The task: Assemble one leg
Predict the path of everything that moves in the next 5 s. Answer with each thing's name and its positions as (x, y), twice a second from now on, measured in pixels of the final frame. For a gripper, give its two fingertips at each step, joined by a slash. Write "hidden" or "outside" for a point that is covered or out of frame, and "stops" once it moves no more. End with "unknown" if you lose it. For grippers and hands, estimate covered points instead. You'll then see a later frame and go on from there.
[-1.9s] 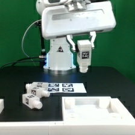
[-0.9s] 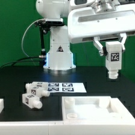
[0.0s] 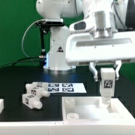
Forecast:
white table leg with marker tags: (107, 85) (108, 90) (112, 96) (114, 99) (116, 99) (117, 101) (116, 104) (116, 104) (115, 104) (115, 104) (114, 104)
gripper: (101, 80)/(112, 79) (101, 84)/(112, 84) (104, 93)/(115, 93) (107, 93)/(118, 92) (110, 93)/(121, 93) (111, 95)/(121, 95) (109, 98)/(120, 98) (104, 100)/(126, 99) (106, 97)/(130, 94) (99, 94)/(123, 92) (97, 95)/(123, 94)

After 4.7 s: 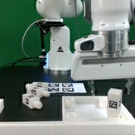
gripper: (98, 95)/(123, 93) (100, 93)/(126, 92) (106, 93)/(118, 93) (106, 92)/(116, 95) (108, 92)/(115, 95) (106, 95)/(130, 97) (102, 97)/(128, 96) (108, 99)/(123, 97) (110, 98)/(121, 99) (113, 97)/(119, 101) (111, 97)/(123, 102)

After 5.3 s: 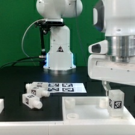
gripper: (112, 97)/(134, 101) (106, 98)/(131, 98) (111, 99)/(126, 99) (112, 99)/(123, 100) (112, 98)/(118, 101) (108, 97)/(124, 103) (104, 98)/(129, 101) (106, 102)/(128, 103) (111, 102)/(122, 103) (111, 101)/(117, 104) (110, 99)/(122, 104)

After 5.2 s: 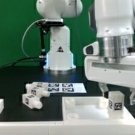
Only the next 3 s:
gripper: (110, 98)/(130, 102) (105, 99)/(131, 100) (109, 100)/(125, 100) (111, 100)/(122, 101) (112, 99)/(118, 102) (114, 99)/(116, 102) (116, 99)/(115, 103)

